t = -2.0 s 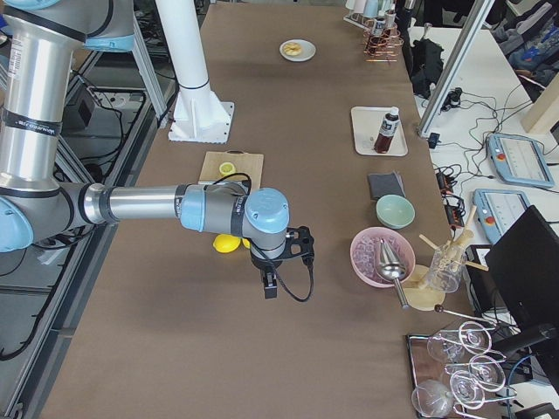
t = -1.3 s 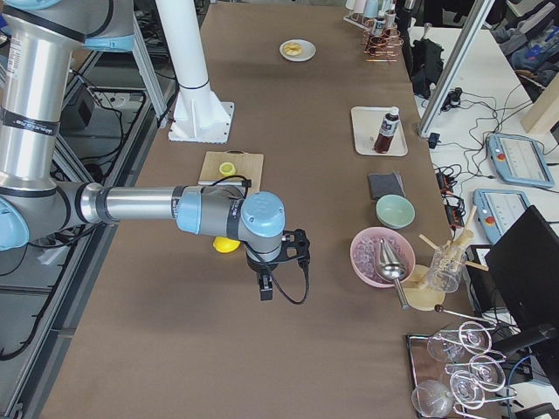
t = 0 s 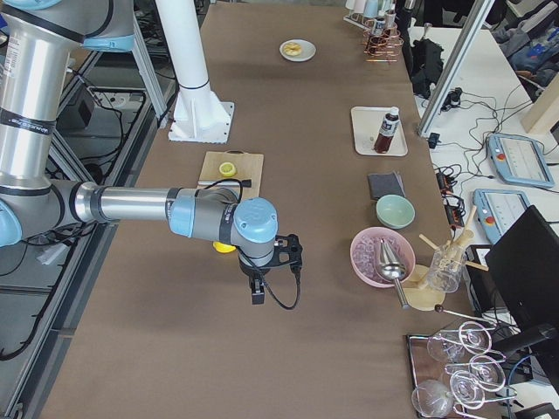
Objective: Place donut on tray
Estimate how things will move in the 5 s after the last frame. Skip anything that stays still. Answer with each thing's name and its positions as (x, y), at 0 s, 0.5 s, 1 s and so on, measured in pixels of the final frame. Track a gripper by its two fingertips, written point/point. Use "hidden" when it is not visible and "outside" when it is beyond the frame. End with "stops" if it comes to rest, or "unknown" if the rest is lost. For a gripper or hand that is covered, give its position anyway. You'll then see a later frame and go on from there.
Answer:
right gripper: outside outside (297, 9)/(295, 6) (299, 16)/(297, 13) (302, 27)/(301, 23) (305, 36)/(304, 32) (303, 39)/(303, 35) (302, 42)/(302, 39) (301, 44)/(301, 41) stops

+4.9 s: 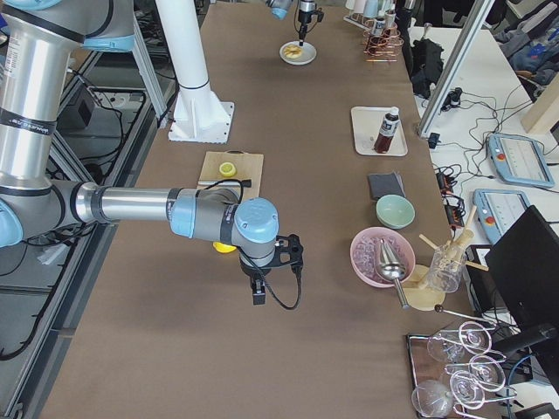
white plate with donut: (298, 52) (316, 57) (334, 62) (348, 82) (361, 104) (369, 112) (375, 116) (378, 118) stops
right gripper: (300, 46)/(301, 44) (315, 50)/(316, 47) (330, 53)/(331, 50) (340, 72)/(340, 70) (350, 93)/(348, 92) (355, 103)/(353, 100) (360, 108)/(357, 105) (360, 105)/(356, 102) (353, 91)/(346, 86) (346, 76)/(337, 70) (323, 48)/(319, 43)

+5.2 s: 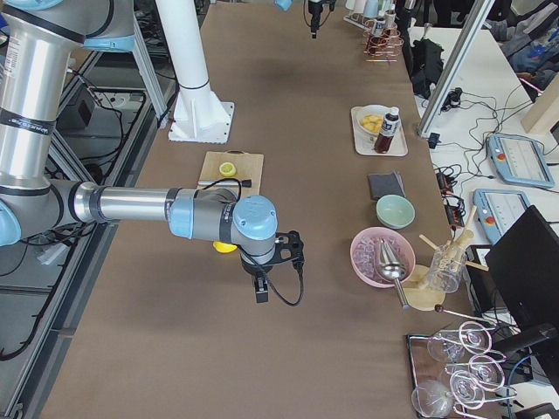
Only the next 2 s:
right gripper: (314, 38)/(313, 33) (305, 24)/(304, 20) (299, 16)/(299, 12) stops

